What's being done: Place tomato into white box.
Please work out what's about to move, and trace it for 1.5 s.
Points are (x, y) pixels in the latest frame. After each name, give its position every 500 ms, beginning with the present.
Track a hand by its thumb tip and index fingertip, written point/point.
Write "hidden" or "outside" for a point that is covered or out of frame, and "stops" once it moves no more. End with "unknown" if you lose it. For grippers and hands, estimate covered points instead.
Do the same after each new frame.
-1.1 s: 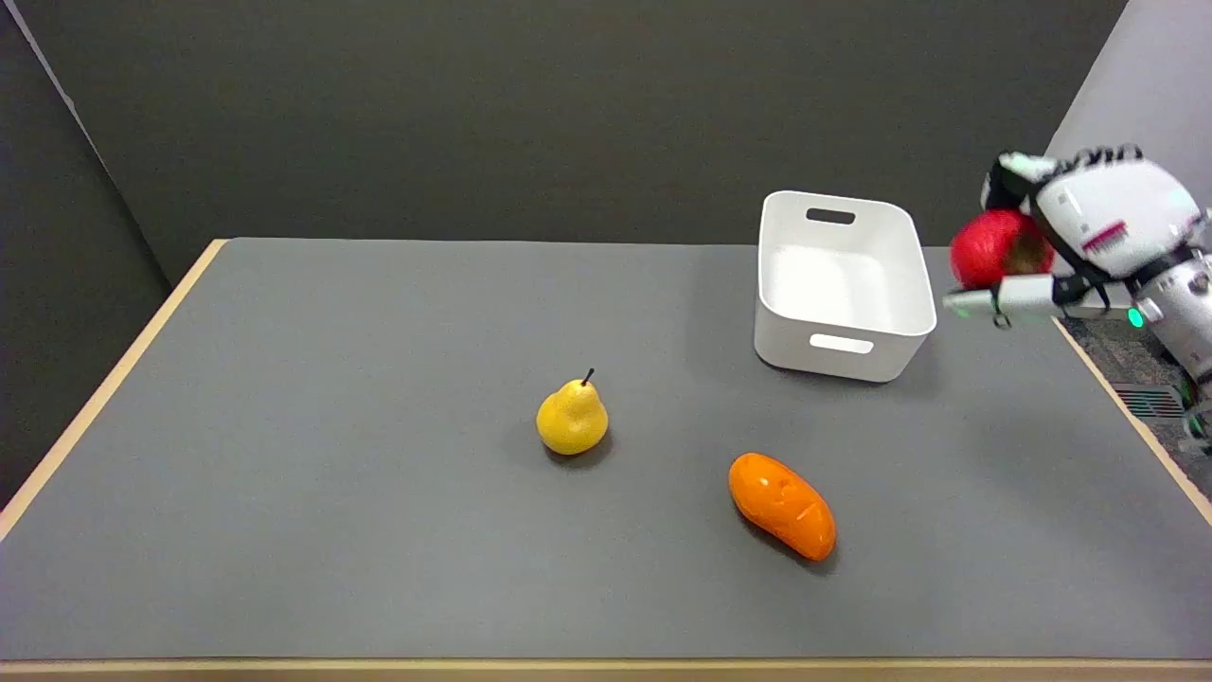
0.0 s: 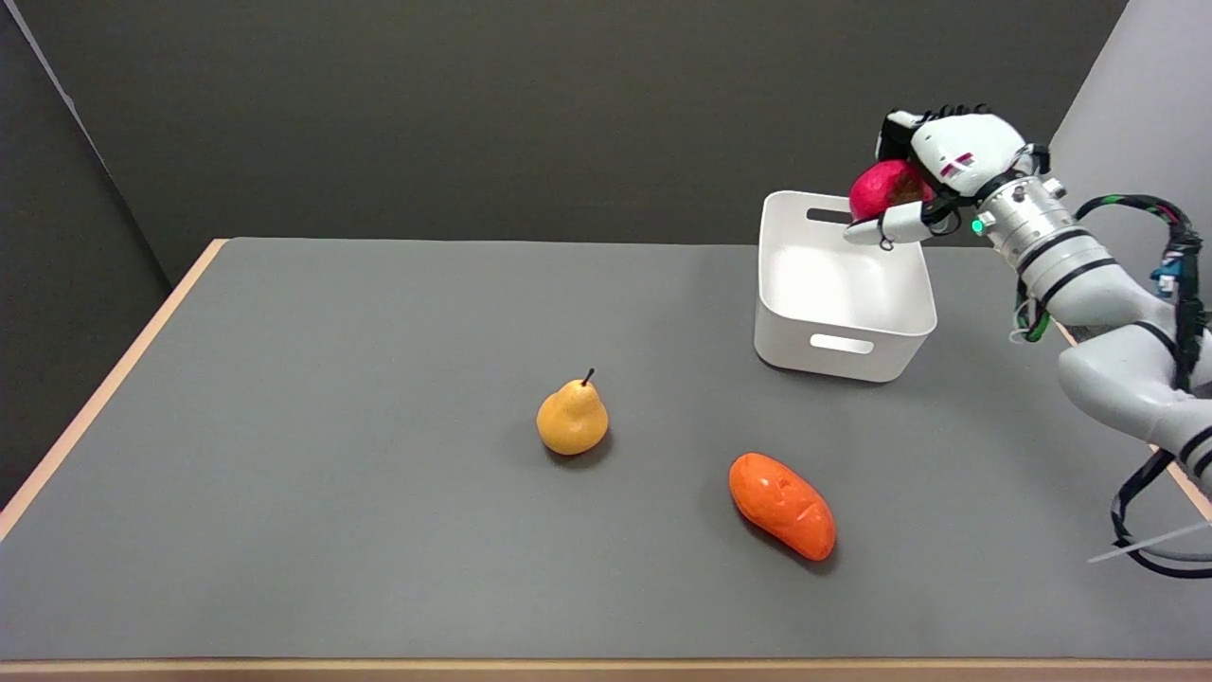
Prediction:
red tomato: (886, 195) (843, 205) (799, 246) (837, 258)
white robot hand: (848, 235)/(881, 157) (812, 216)/(814, 148) (775, 199)/(797, 121) (746, 129)/(767, 25)

